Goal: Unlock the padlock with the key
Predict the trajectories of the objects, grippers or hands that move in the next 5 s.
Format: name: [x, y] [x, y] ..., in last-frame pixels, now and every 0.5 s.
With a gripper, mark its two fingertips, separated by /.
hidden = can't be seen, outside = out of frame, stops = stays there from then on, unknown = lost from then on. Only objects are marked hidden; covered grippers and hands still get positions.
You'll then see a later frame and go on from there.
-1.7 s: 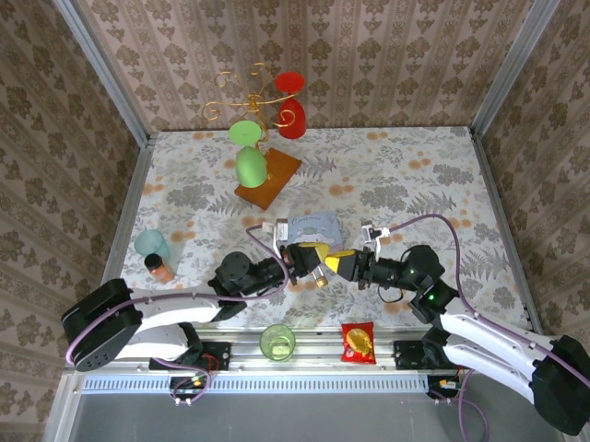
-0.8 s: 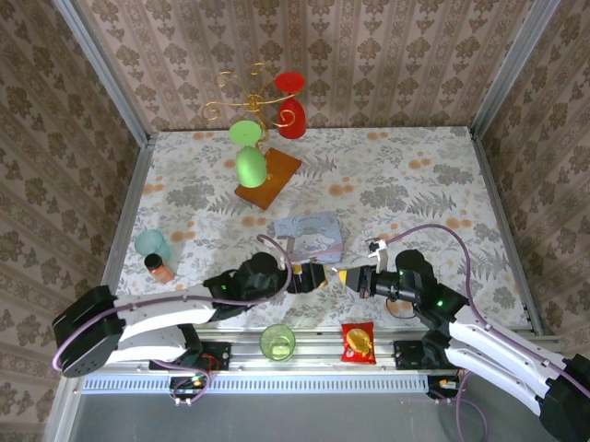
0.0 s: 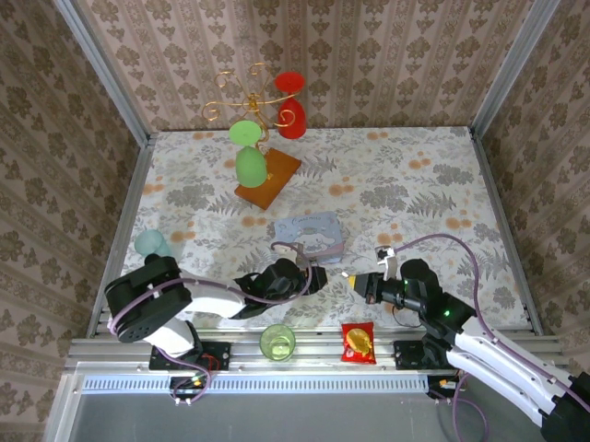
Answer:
brass padlock: hidden hidden hidden [322, 277] [322, 275] [323, 273] [321, 271] [318, 266] [317, 263] stops
small silver key: [345, 274] [343, 280] [342, 286] [339, 290] [332, 286] [331, 282] [330, 280] [327, 276] [327, 272] [330, 270] [331, 268]
robot's left gripper: [307, 272]/[324, 271] [316, 271]/[325, 271] [323, 269]/[324, 269] [323, 269]/[323, 269] [322, 266]/[323, 266] [322, 265]/[323, 265] [320, 265]/[321, 265] [315, 262]/[315, 262] [315, 256]/[315, 256] stops
robot's right gripper: [351, 278]/[351, 278] [352, 283]/[352, 283] [349, 289]/[349, 289] [342, 292]/[343, 292] [336, 284]/[336, 284] [337, 286]/[338, 286] [333, 283]/[333, 283] [328, 279]/[328, 280] [330, 272]/[331, 273] [334, 268]/[334, 268] [336, 266]/[336, 266]

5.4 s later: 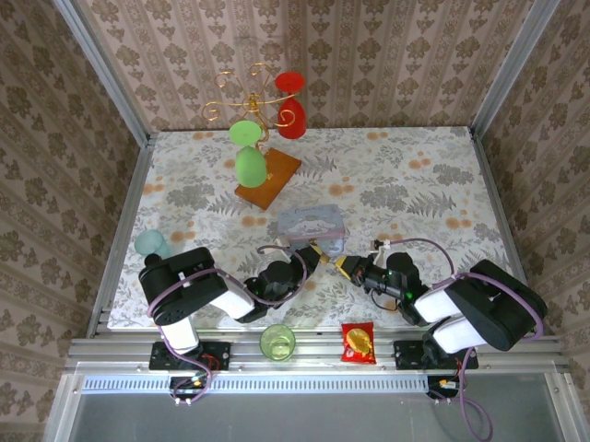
brass padlock: [321, 255] [324, 255] [326, 256] [324, 261] [323, 264] stops
small silver key: [333, 262] [334, 263] [335, 263] [332, 266] [331, 269] [329, 272] [329, 273] [328, 275] hidden hidden hidden
robot's left gripper: [319, 249]/[319, 249] [322, 249]/[323, 248] [321, 251]/[321, 251] [328, 264]/[332, 260] [326, 267]/[332, 260] [319, 265]/[324, 261] stops
robot's right gripper: [337, 262]/[337, 262] [339, 263]/[339, 263] [333, 263]/[333, 264] [332, 268]/[332, 268] [330, 272]/[331, 272] [329, 272]/[329, 273] [328, 274]/[332, 276] [336, 271]/[348, 269] [328, 279]/[338, 273] [322, 280]/[329, 274] [324, 278]/[326, 277]

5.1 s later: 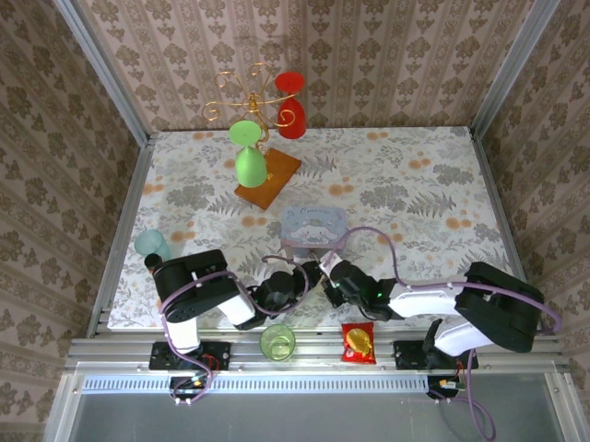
robot's left gripper: [318, 266]/[322, 264] [313, 265]/[315, 264] [315, 264]/[316, 264] [313, 263]/[316, 262] [305, 261]/[309, 259] [300, 259]/[306, 258] [287, 253]/[294, 252] [290, 224]/[300, 226] [308, 232]/[316, 235] [309, 232]/[315, 235] [304, 232]/[309, 234]
robot's right gripper: [326, 279]/[327, 278] [324, 284]/[326, 283] [327, 283]/[334, 281] [330, 271]/[341, 268] [326, 265]/[332, 262] [320, 267]/[330, 263] [313, 264]/[317, 263] [323, 269]/[324, 268] [328, 269]/[328, 270] [325, 263]/[325, 263] [335, 255]/[335, 256]

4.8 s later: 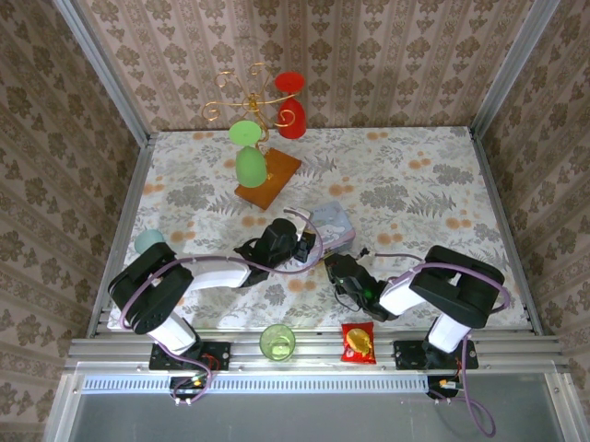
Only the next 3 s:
brass padlock: [325, 259] hidden hidden hidden [380, 269] stops
light blue tin box: [322, 233] [313, 233] [303, 234] stops
robot's left gripper: [306, 232]/[312, 234] [302, 232]/[308, 235] [290, 227]/[301, 231] [277, 218]/[291, 224] [253, 227]/[284, 235] [189, 222]/[224, 218] [170, 216]/[203, 214]
robot's right gripper: [328, 257]/[328, 257] [350, 254]/[350, 254] [397, 249]/[398, 250] [397, 269]/[397, 269] [379, 259]/[388, 261] [393, 222]/[427, 227] [408, 212]/[442, 217]

